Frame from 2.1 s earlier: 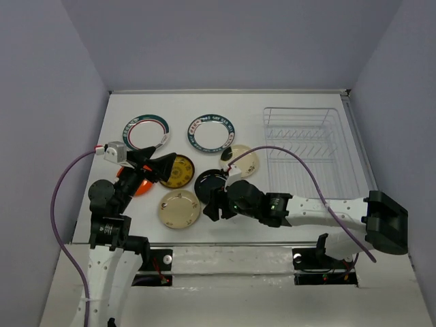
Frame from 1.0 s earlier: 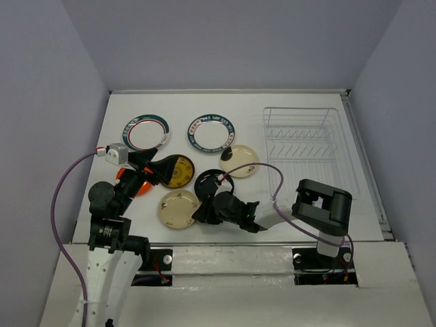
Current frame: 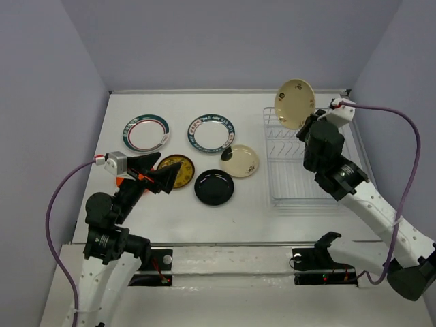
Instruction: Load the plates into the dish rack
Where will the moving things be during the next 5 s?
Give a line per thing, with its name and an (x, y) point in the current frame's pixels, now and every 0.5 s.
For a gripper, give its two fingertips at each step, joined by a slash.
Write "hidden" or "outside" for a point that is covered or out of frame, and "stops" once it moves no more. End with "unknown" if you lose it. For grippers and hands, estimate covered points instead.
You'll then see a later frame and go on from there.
cream plate with small floral motifs: (294, 104) hidden hidden (277, 140) stops
black plate: (214, 187) (214, 187) (214, 187) (214, 187) (214, 187) (218, 185) (217, 172) (227, 166) (270, 135) (308, 113) (299, 125)
robot's left gripper: (160, 152)/(179, 161) (163, 152)/(182, 159) (172, 160)/(189, 159) (188, 180)/(200, 178) (190, 189)/(198, 188) (202, 182)/(202, 182) (193, 168)/(193, 168) (204, 167)/(204, 167) (189, 157)/(206, 160) (179, 173)/(196, 169) (170, 187)/(187, 177)
robot's right gripper: (305, 117)/(305, 117) (303, 125)/(303, 125) (291, 130)/(291, 130) (281, 134)/(294, 134) (284, 138)/(299, 139) (272, 153)/(286, 152) (246, 169)/(259, 163) (240, 171)/(244, 168) (276, 133)/(276, 133) (324, 121)/(325, 121) (313, 129)/(313, 129)

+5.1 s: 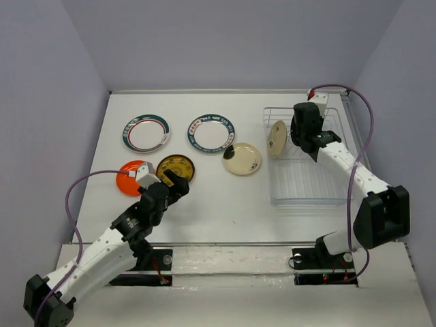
black plate: (297, 127) (294, 131) (292, 140) (292, 140) (292, 140) hidden (292, 140) stops
yellow patterned plate with brown rim: (176, 171) (176, 171) (176, 171) (176, 171) (184, 171) (189, 163) (203, 161) (242, 131) (273, 121) (295, 125) (289, 136)
robot's left gripper: (168, 188)/(186, 179) (164, 189)/(181, 178) (159, 183)/(170, 172) (162, 185)/(171, 177) (169, 181)/(169, 181) (170, 170)/(170, 170) (183, 166)/(183, 166) (179, 159)/(193, 158) (168, 159)/(187, 159) (161, 163)/(181, 161) (161, 164)/(181, 162)
robot's right gripper: (311, 129)/(311, 129) (308, 132)/(308, 133) (296, 130)/(313, 133) (294, 127)/(312, 130) (290, 127)/(308, 129) (252, 139)/(268, 135) (216, 170)/(229, 164) (232, 152)/(232, 152) (310, 111)/(311, 111) (305, 129)/(306, 129) (300, 142)/(300, 142)

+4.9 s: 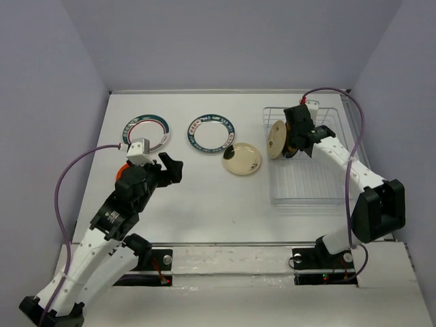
orange plate: (136, 178) (136, 178) (136, 178) (136, 178) (134, 179) (133, 180) (211, 129) (340, 112) (315, 133) (305, 135) (299, 139)
robot's left gripper: (161, 164)/(181, 162) (159, 164)/(180, 161) (148, 157)/(169, 153) (119, 148)/(141, 141) (125, 154)/(146, 147) (126, 155)/(147, 149) (123, 154)/(144, 148) (136, 151)/(157, 148) (142, 151)/(162, 148) (158, 151)/(177, 149) (198, 166)/(213, 163)
robot's right gripper: (300, 141)/(301, 142) (293, 140)/(306, 142) (213, 145)/(226, 142) (158, 167)/(166, 167) (149, 174)/(155, 176) (148, 181)/(148, 181) (226, 117)/(226, 117) (354, 125)/(354, 125) (328, 139)/(328, 139) (315, 134)/(315, 134) (308, 132)/(321, 133)

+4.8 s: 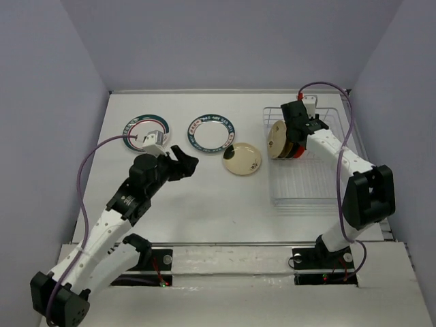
cream plate with dark green patch: (242, 159) (242, 159) (241, 161) (235, 168) (229, 163) (235, 158) (309, 115) hidden (307, 138) stops
robot's left gripper: (180, 161)/(197, 159) (209, 166)/(221, 163) (228, 160)/(230, 159) (212, 167)/(212, 167) (203, 159)/(203, 159) (206, 161)/(214, 162) (185, 163)/(201, 164) (182, 167)/(198, 169) (184, 167)/(200, 169) (189, 169)/(206, 166) (186, 152)/(200, 146)
robot's right gripper: (305, 136)/(315, 137) (314, 132)/(329, 136) (300, 137)/(314, 140) (283, 142)/(300, 142) (249, 161)/(260, 154) (245, 157)/(245, 157) (331, 105)/(332, 105) (333, 124)/(333, 124) (320, 134)/(321, 134) (311, 134)/(329, 137) (319, 125)/(338, 131)

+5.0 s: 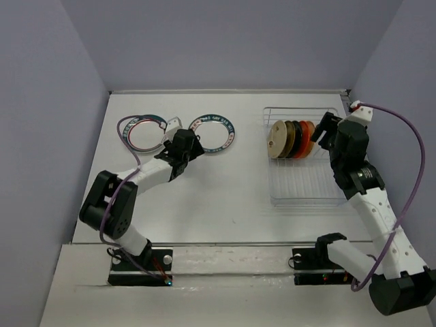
white plate with lettered teal rim: (211, 134) (215, 131) (210, 138) (216, 144) (225, 144) hidden hidden (330, 124) (324, 128) (321, 131) (319, 133)
robot's left gripper: (186, 152)/(200, 146) (196, 143)/(200, 140) (189, 146)/(189, 146) (187, 146)/(187, 146) (189, 154)/(200, 154) (166, 161)/(185, 165) (163, 167)/(182, 172) (162, 168)/(181, 173) (162, 168)/(181, 173) (164, 166)/(184, 166) (170, 158)/(186, 147)
robot's right gripper: (319, 125)/(338, 131) (300, 130)/(318, 133) (277, 137)/(291, 136) (238, 153)/(253, 150) (240, 148)/(240, 148) (323, 109)/(323, 109) (352, 122)/(352, 122) (344, 126)/(345, 126) (339, 129)/(340, 129) (325, 134)/(337, 136) (321, 123)/(338, 129)

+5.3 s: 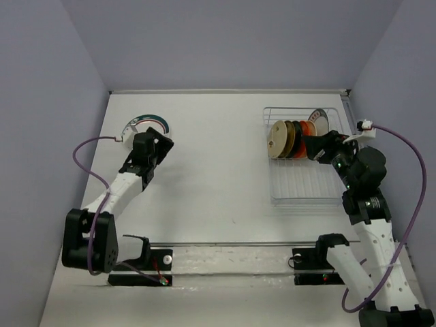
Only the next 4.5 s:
white plate with teal and red rings: (146, 134) (146, 134) (151, 129) (173, 132) (199, 137) (223, 129) (299, 111) (355, 107) (338, 125) (334, 131)
robot's left gripper: (157, 155)/(169, 139) (135, 162)/(141, 145) (140, 139)/(140, 139) (158, 125)/(158, 125) (176, 148)/(176, 148) (183, 158)/(187, 157) (170, 158)/(186, 161) (166, 162)/(183, 167) stops
robot's right gripper: (303, 135)/(316, 137) (291, 151)/(301, 150) (290, 150)/(299, 150) (256, 147)/(270, 144) (229, 149)/(244, 147) (228, 146)/(228, 146) (345, 103)/(345, 103) (356, 125)/(356, 125) (347, 134)/(347, 134) (336, 136)/(348, 139)

